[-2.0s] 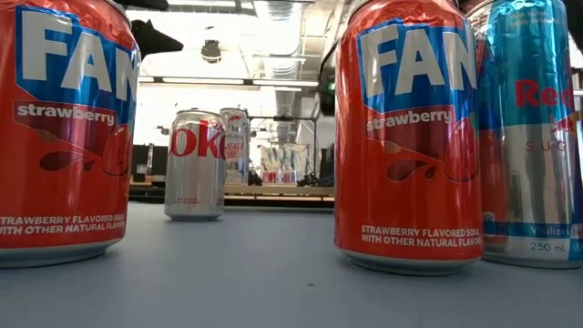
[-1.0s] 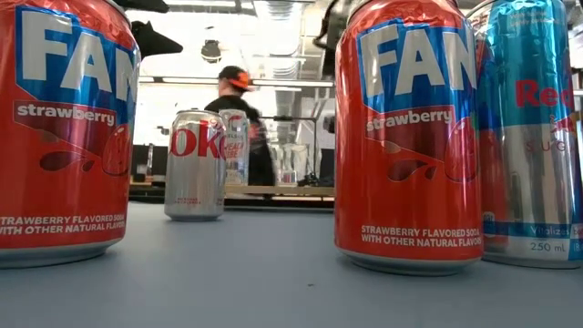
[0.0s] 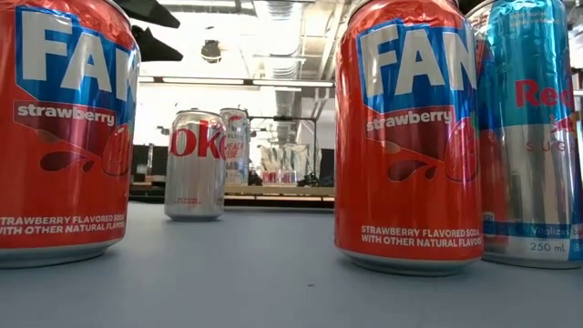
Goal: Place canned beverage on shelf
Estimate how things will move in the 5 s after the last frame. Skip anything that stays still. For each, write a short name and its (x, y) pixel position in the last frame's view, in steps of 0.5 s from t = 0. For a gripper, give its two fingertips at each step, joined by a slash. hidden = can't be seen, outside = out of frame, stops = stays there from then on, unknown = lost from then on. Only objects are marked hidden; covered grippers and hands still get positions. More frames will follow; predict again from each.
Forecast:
robot's left gripper: (185, 59)/(184, 29) (185, 60)/(185, 31) (185, 61)/(187, 34) (182, 63)/(191, 41) (181, 64)/(191, 41) (182, 64)/(191, 39) (185, 61)/(189, 32) (173, 53)/(149, 12) (141, 14)/outside (111, 39)/outside (98, 60)/(10, 13)
robot's right gripper: (391, 150)/(424, 157) (431, 107)/(463, 113) (473, 148)/(505, 154) (462, 168)/(491, 167) (460, 197)/(498, 195) (466, 177)/(506, 173) (483, 108)/(518, 108) (487, 27)/(508, 47) stops

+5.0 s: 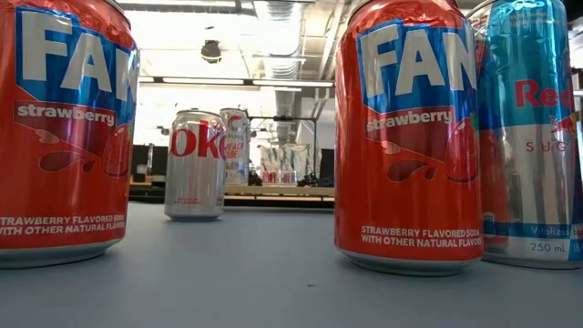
blue Red Bull can: hidden hidden hidden hidden hidden (177, 26) (193, 25) (200, 26) (200, 26) (210, 33) (207, 36)
robot's left gripper: (98, 60)/(10, 13) (96, 80)/(7, 40) (92, 112)/(4, 83) (88, 106)/(29, 88) (109, 84)/(65, 68) (178, 6)/outside outside (205, 1)/outside (207, 3)/outside (214, 3)/outside (216, 6)/outside
robot's right gripper: (487, 28)/(507, 46) (486, 29)/(507, 47) (487, 28)/(508, 48) (487, 27)/(508, 48) (461, 11)/(484, 36) outside/(377, 3) outside outside/(212, 4) outside/(205, 15) (193, 9)/(209, 32) (197, 16)/(206, 29)

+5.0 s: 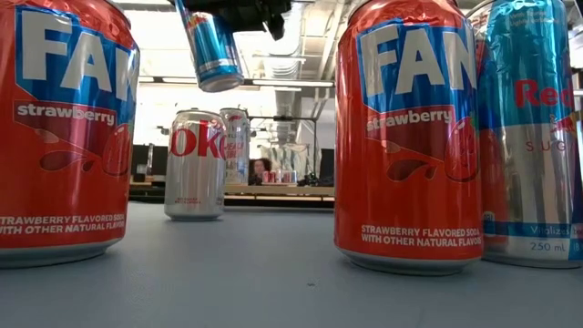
blue Red Bull can: (207, 36) (217, 46) (245, 80) (266, 115) (264, 149) stops
robot's left gripper: (216, 6)/outside outside outside outside outside outside outside stops
robot's right gripper: (197, 16)/(206, 29) (214, 34)/(223, 43) (264, 59)/(271, 68) (261, 115)/(270, 122) (258, 142)/(267, 148) (257, 145)/(270, 152) (254, 144)/(269, 152) (261, 127)/(279, 136) (281, 126)/(290, 128) (278, 141)/(278, 142) (276, 140)/(276, 140)

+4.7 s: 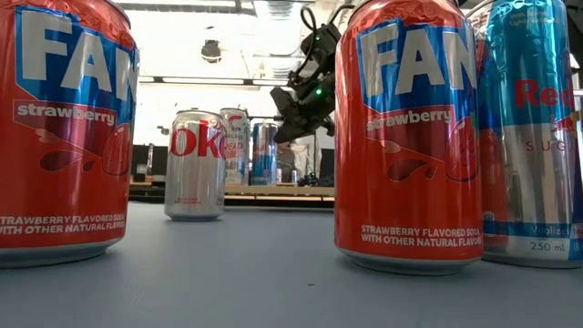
robot's right gripper: (277, 140)/(277, 140) (273, 138)/(273, 138) (276, 140)/(276, 140) (269, 150)/(269, 150) (275, 151)/(275, 151) (274, 144)/(274, 144) (266, 131)/(266, 131) (267, 144)/(267, 144) (274, 150)/(274, 150) (263, 130)/(263, 130) (264, 127)/(264, 127)

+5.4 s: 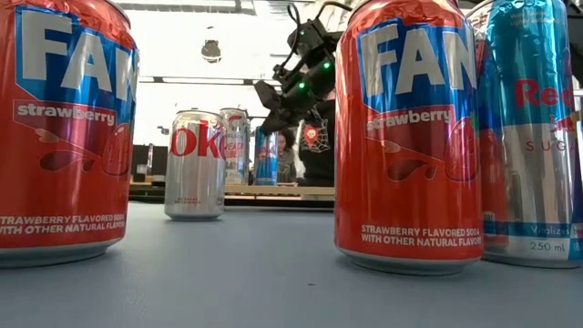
robot's right gripper: (265, 131)/(265, 131) (270, 141)/(270, 141) (267, 114)/(271, 114) (262, 112)/(278, 114) (259, 127)/(276, 129) (261, 129)/(277, 130) (264, 135)/(278, 134) (263, 129)/(277, 131) (266, 131)/(276, 132) (272, 138)/(279, 138) (274, 137)/(280, 138)

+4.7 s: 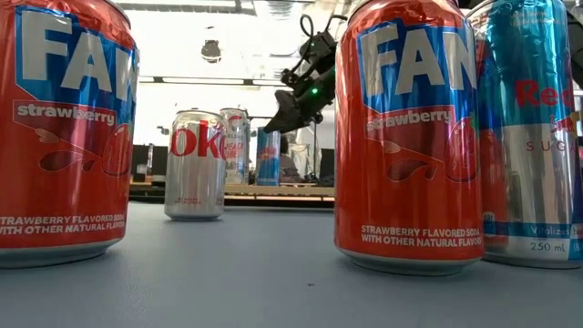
robot's right gripper: (271, 137)/(278, 138) (274, 137)/(278, 138) (277, 136)/(280, 137) (280, 128)/(283, 129) (278, 126)/(281, 128) (278, 126)/(282, 129) (277, 125)/(282, 129) (273, 117)/(279, 120) (285, 119)/(292, 121) (287, 160)/(287, 160) (285, 154)/(285, 154)

